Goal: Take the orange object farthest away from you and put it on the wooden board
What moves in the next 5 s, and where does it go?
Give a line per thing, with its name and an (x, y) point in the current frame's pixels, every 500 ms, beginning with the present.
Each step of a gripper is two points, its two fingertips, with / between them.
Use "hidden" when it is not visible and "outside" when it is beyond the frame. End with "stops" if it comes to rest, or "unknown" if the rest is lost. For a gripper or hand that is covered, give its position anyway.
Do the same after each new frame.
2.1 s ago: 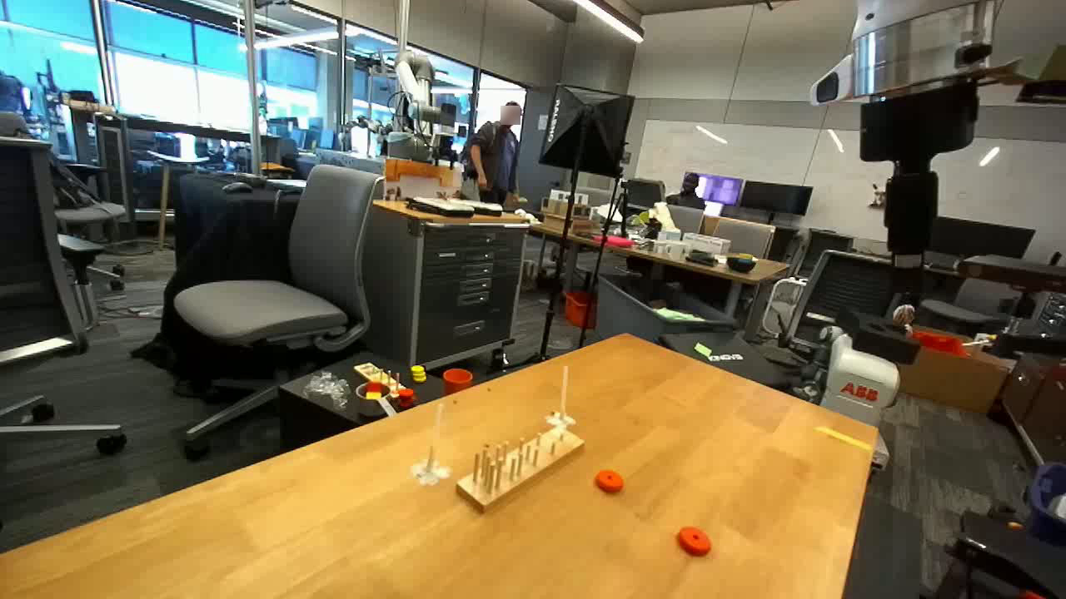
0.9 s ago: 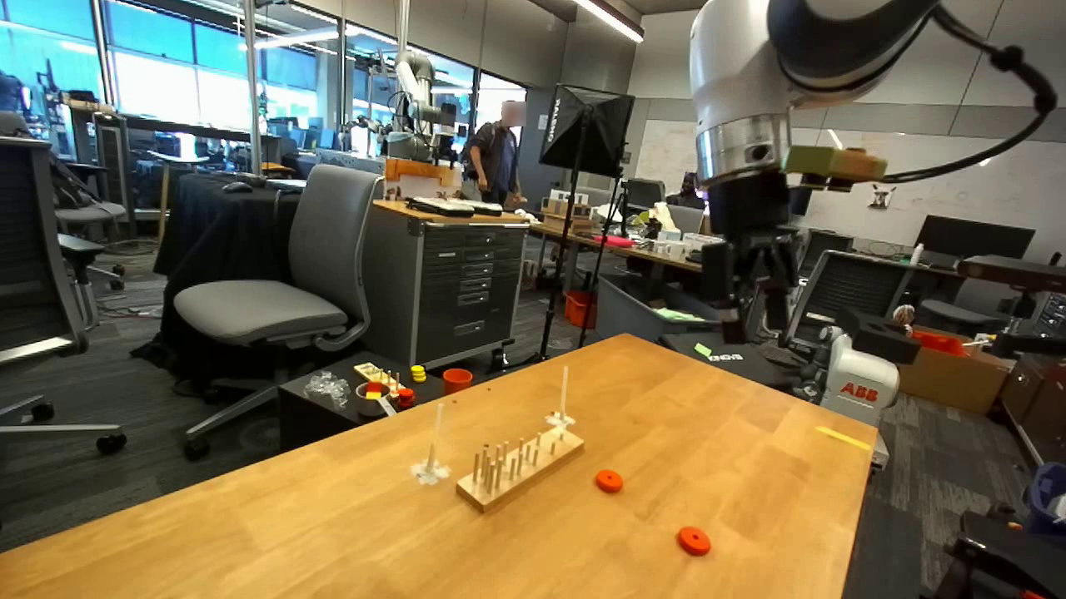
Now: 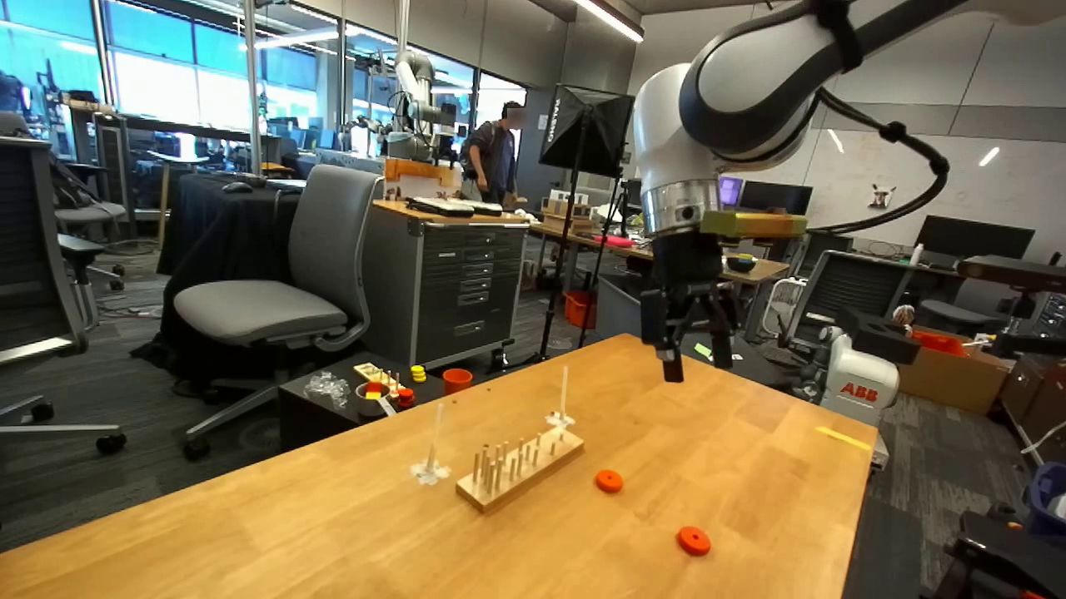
orange disc: (610, 481) (610, 481) (610, 481) (610, 481) (610, 481) (614, 482) (632, 488) stops
gripper: (723, 367)/(678, 381) (674, 416)/(626, 426) (634, 447)/(584, 451) (624, 460)/(573, 465) (628, 475)/(577, 480) (632, 472)/(580, 474) (680, 459)/(633, 478) (696, 453)/(652, 476) (694, 450)/(651, 474) (694, 415)/(665, 451) (700, 383)/(690, 430)

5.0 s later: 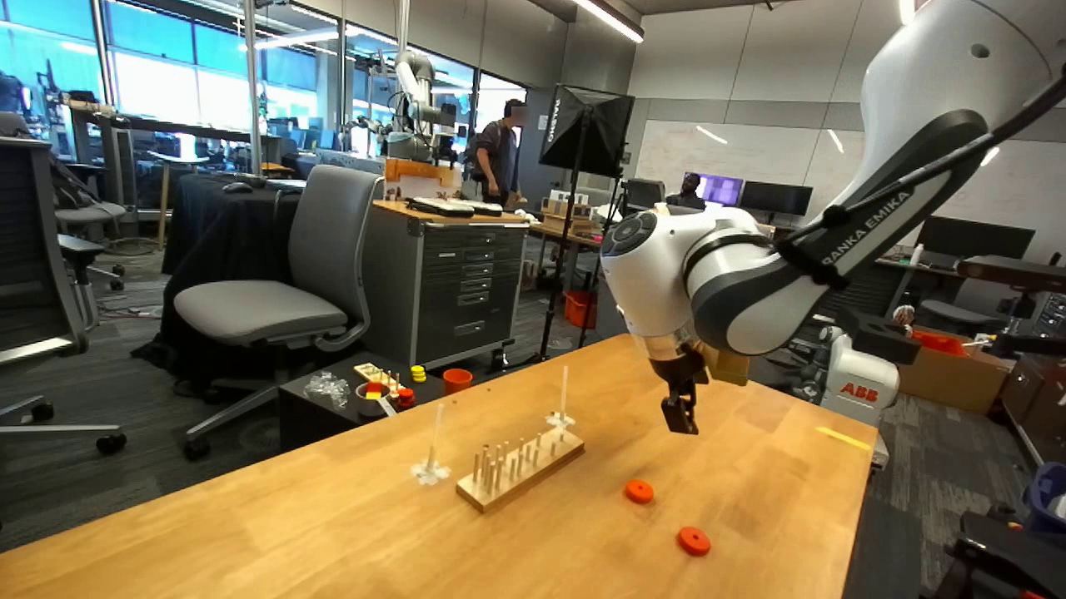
orange disc: (638, 491) (638, 491) (638, 491) (638, 491) (638, 491) (638, 491) (634, 491) (631, 492) (624, 491) (611, 487) (598, 483)
gripper: (700, 383)/(690, 430) (662, 410)/(659, 461) (648, 421)/(669, 471) (641, 415)/(678, 460) (642, 421)/(677, 466) (622, 451)/(667, 494) (626, 479)/(678, 515) (628, 489)/(657, 508) (611, 484)/(634, 503) (601, 480)/(621, 500) (591, 479)/(607, 500)

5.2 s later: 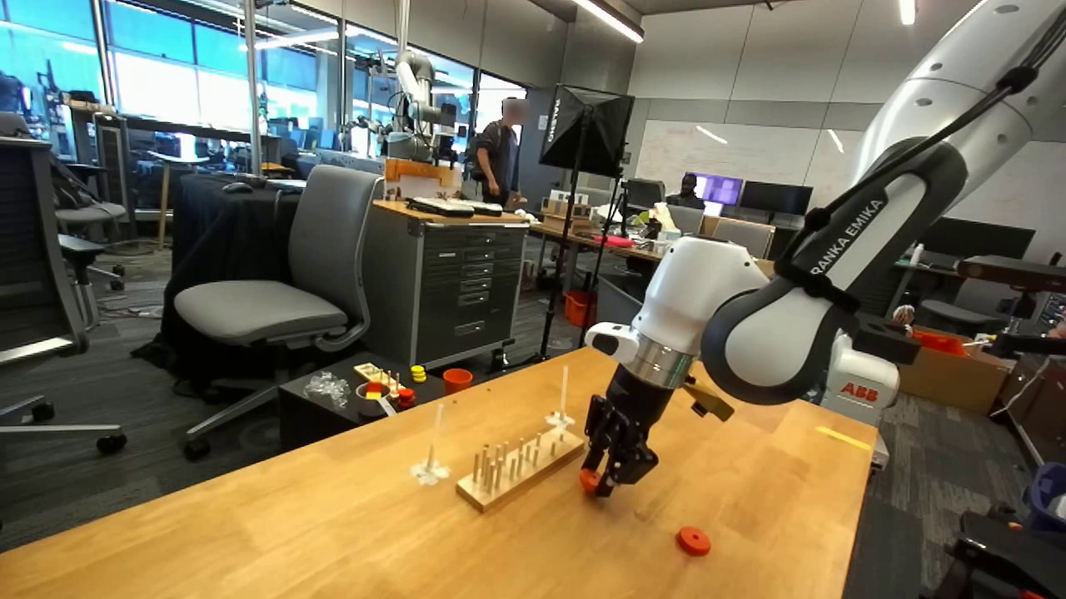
orange disc: (593, 481) (588, 463) (580, 446) (556, 435) (555, 439) (554, 439) (552, 437) (551, 438) (550, 443) stops
gripper: (587, 474)/(599, 495) (590, 455)/(596, 474) (579, 443)/(581, 461) (558, 430)/(557, 447) (558, 432)/(556, 448) (555, 438)/(552, 454) (556, 435)/(553, 450) (556, 436)/(553, 452) (553, 440)/(549, 457) (555, 433)/(550, 468) (568, 418)/(566, 454)

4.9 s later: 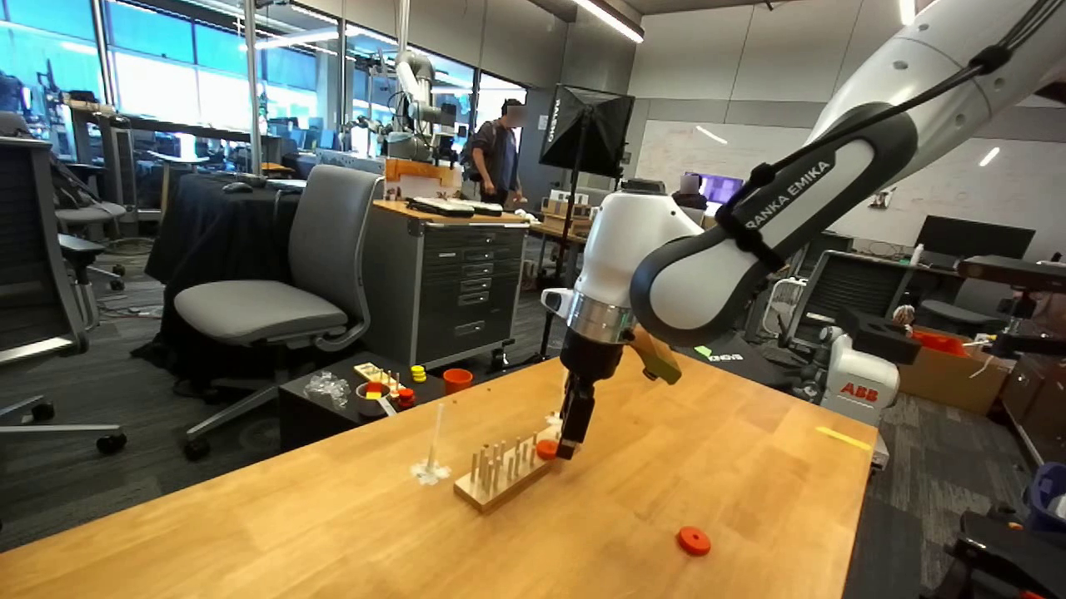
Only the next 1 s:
gripper: (564, 420)/(562, 456) (589, 397)/(593, 436) (601, 384)/(610, 425)

